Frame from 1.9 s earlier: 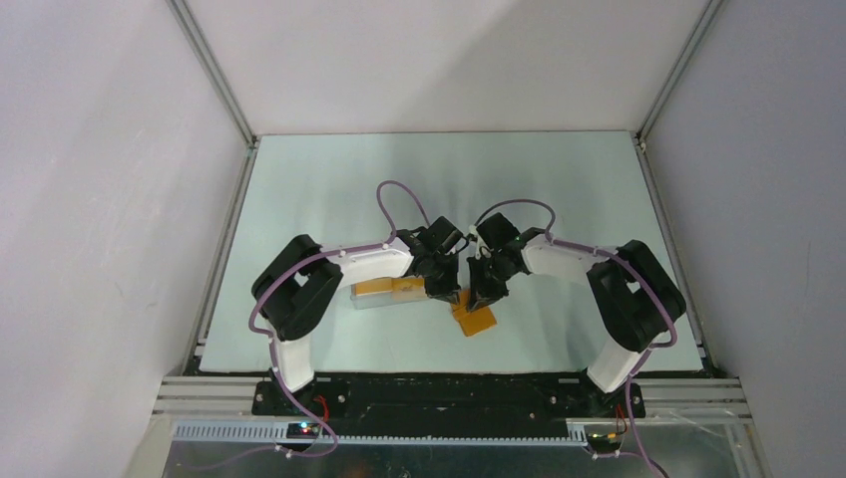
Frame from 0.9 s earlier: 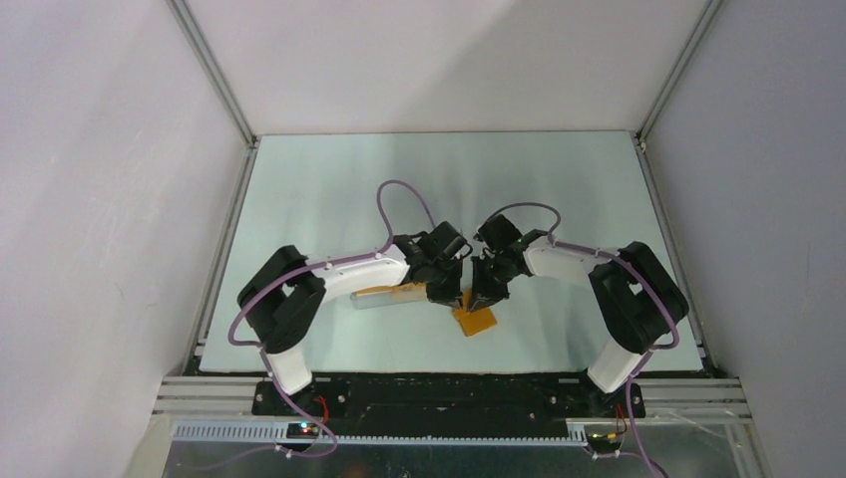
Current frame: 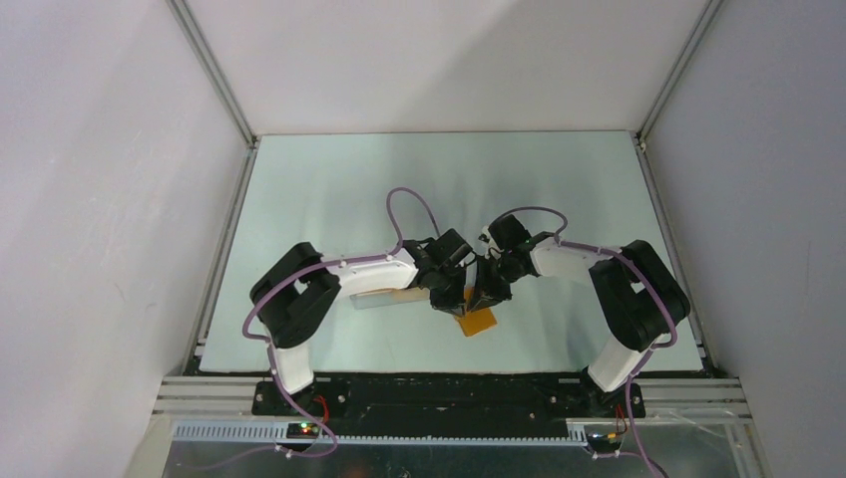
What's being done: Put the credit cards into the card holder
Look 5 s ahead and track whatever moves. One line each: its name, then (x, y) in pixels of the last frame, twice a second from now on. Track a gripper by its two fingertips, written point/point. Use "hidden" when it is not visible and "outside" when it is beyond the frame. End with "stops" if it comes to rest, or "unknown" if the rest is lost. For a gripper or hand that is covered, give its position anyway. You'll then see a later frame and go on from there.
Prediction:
robot's right gripper: (472, 314)/(472, 314) (472, 314)/(472, 314) (467, 310)/(477, 312) (487, 311)/(513, 315) (474, 309)/(498, 315) (469, 308)/(491, 312) (471, 311)/(491, 313) (477, 307)/(490, 307) (469, 300)/(469, 300) (467, 307)/(467, 307) (468, 308)/(468, 308)

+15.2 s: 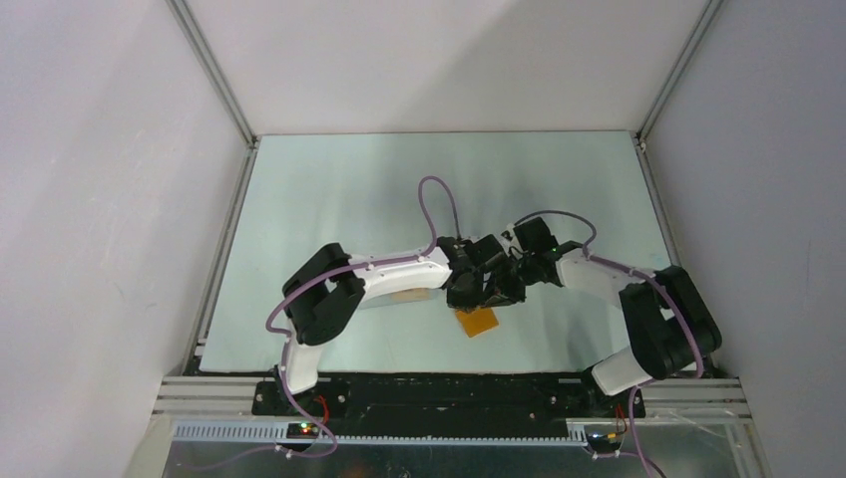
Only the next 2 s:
robot's left gripper: (470, 311)/(470, 311) (466, 301)/(473, 302) (431, 274)/(466, 273) (328, 219)/(360, 206) (272, 237)/(305, 220)
robot's right gripper: (479, 304)/(480, 304) (484, 296)/(490, 298) (491, 274)/(518, 284) (532, 250)/(566, 258) (573, 255)/(609, 265)

